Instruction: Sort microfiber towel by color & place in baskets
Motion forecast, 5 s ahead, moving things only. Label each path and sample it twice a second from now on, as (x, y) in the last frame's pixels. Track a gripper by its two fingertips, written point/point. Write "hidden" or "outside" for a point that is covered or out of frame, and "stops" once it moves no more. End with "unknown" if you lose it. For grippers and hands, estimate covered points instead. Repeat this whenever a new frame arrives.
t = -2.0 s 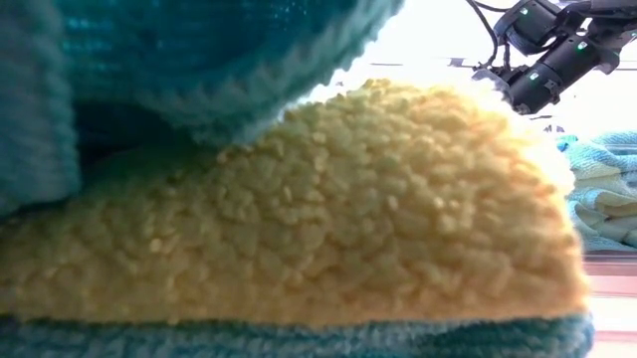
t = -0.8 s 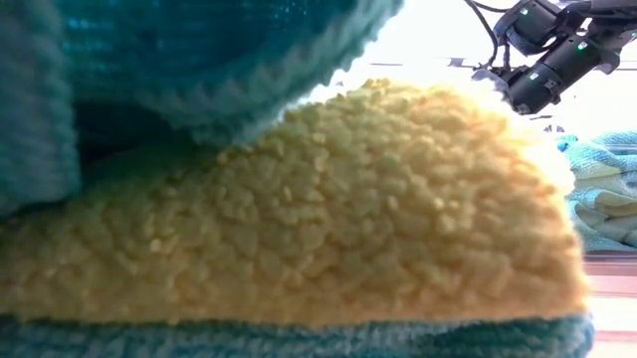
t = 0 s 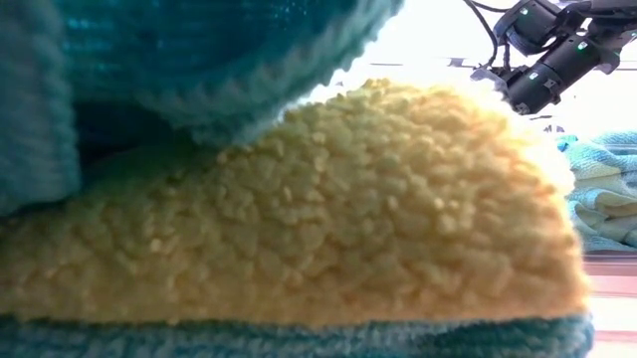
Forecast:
robot's left gripper: (110, 149)/(113, 146) (117, 109)/(121, 102) (11, 43)/(13, 28) outside outside outside (130, 7)/(130, 7) outside outside (288, 2)/outside (274, 24)/(276, 13)
robot's right gripper: (451, 149)/(458, 156) (452, 150)/(459, 156) (459, 157)/(466, 163) (459, 158)/(466, 163) (458, 157)/(466, 163) (455, 153)/(462, 159) (420, 100)/(422, 109) (370, 12)/(364, 30) (265, 37)/(272, 57) (252, 78)/(253, 80) (341, 33)/(341, 34)

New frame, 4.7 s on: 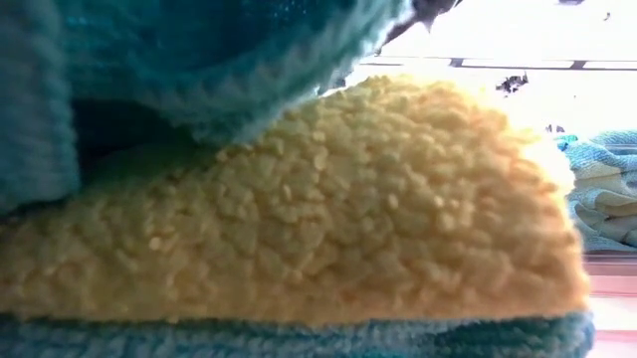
light blue towel: hidden (456, 55) (577, 68) (577, 111) (575, 101) (573, 111) (577, 119) (581, 126) (588, 131) (598, 151) (600, 156)
robot's left gripper: (283, 10)/outside (270, 31)/(271, 20) (255, 73)/(256, 62) (249, 76)/(251, 66) stops
robot's right gripper: (275, 90)/(276, 92) (414, 13)/(414, 13) (556, 65)/(556, 66) (627, 176)/(627, 177) (607, 92)/(608, 104) (584, 61)/(586, 72) (620, 199)/(620, 199) (612, 189)/(612, 189) (544, 95)/(544, 96) (549, 207)/(549, 207) (538, 117)/(538, 117)

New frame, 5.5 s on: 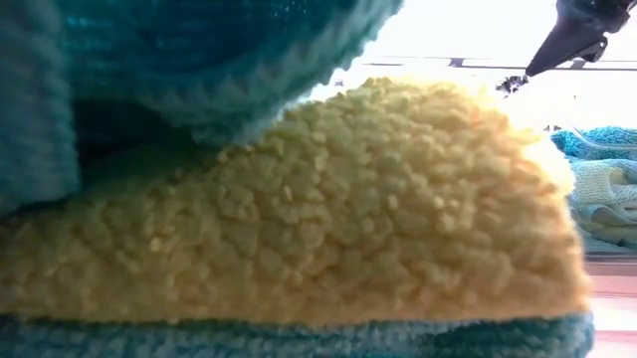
robot's left gripper: (280, 83)/(285, 75) (345, 156)/(354, 153) (316, 211)/(317, 211) (297, 38)/(297, 38) outside outside outside outside (86, 66)/(86, 66) (163, 139)/(163, 139) (162, 188)/(161, 189)
robot's right gripper: (527, 74)/(527, 74) (522, 73)/(522, 73) (518, 76)/(518, 76) (515, 76)/(515, 76) (516, 76)/(516, 76) (516, 76)/(516, 76) (516, 76)/(516, 76) (515, 75)/(515, 75) (514, 75)/(514, 75) (506, 72)/(506, 72) (503, 82)/(503, 82)

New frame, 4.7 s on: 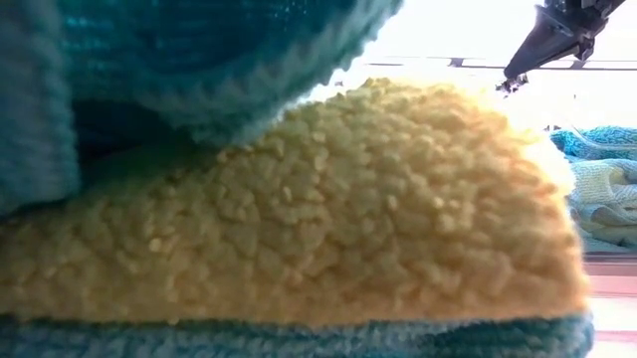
teal towel: (169, 70) (169, 70) (169, 70) (169, 70) (169, 70) (169, 70) (169, 70) (169, 70) (164, 68) (159, 66) (187, 56)
fluffy yellow towel: (328, 219) (328, 219) (328, 219) (328, 219) (328, 219) (328, 219) (328, 219) (328, 219) (324, 213) (320, 207) (318, 203)
robot's left gripper: (159, 172)/(159, 172) (166, 170)/(165, 171) (151, 97)/(150, 91) (92, 190)/(90, 187) (111, 170)/(110, 166) (153, 111)/(150, 108) (159, 113)/(154, 109) (156, 103)/(149, 98) (150, 94)/(142, 87) stops
robot's right gripper: (504, 76)/(504, 76) (503, 82)/(503, 82) (504, 82)/(504, 82) (501, 80)/(501, 80) (501, 80)/(501, 80) (499, 78)/(499, 78) (408, 34)/(408, 34) (289, 9)/(289, 9) outside/(188, 28) (78, 110)/(138, 143) (199, 67)/(201, 69)

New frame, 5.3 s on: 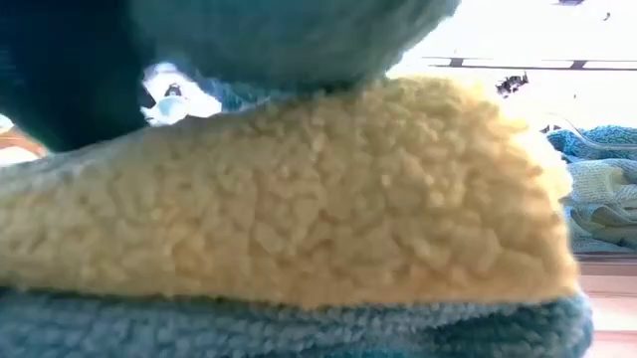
light blue towel: (595, 144) (595, 144) (595, 144) (595, 144) (595, 144) (596, 145) (598, 147) (602, 150) (605, 153) (608, 155) (609, 157)
teal towel: (204, 50) (424, 45) (455, 38) (498, 54) (537, 79) (555, 92) (546, 98) (549, 117) (550, 131) (545, 137) (539, 131)
robot's right gripper: outside outside outside outside (569, 2)/(569, 2) (547, 37)/(547, 37) (520, 34)/(520, 34) (506, 80)/(506, 80) (535, 204)/(535, 204) (525, 175)/(525, 175) (509, 103)/(510, 110)

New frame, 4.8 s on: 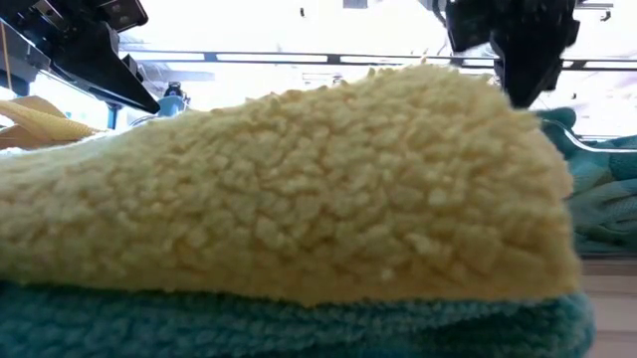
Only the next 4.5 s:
teal towel: (542, 141) (541, 139) (544, 162) (545, 174) (547, 164) (547, 157) stops
fluffy yellow towel: (317, 195) (317, 195) (317, 195) (317, 195) (317, 195) (317, 195) (317, 195) (317, 195) (317, 195) (227, 92)
robot's left gripper: (154, 100)/(148, 94) (153, 100)/(147, 94) (153, 100)/(147, 94) (153, 100)/(148, 93) (153, 100)/(148, 93) (154, 100)/(149, 94) (183, 55)/(175, 45) (276, 35)/(269, 26) (333, 126)/(321, 118) (241, 12)/(240, 11)
robot's right gripper: (508, 122)/(508, 124) (553, 107)/(554, 114) (508, 140)/(508, 143) (519, 224)/(519, 225) (522, 148)/(521, 152) (552, 76)/(549, 85) (617, 7)/(606, 27) outside/(606, 21) outside/(608, 14) outside/(587, 8)

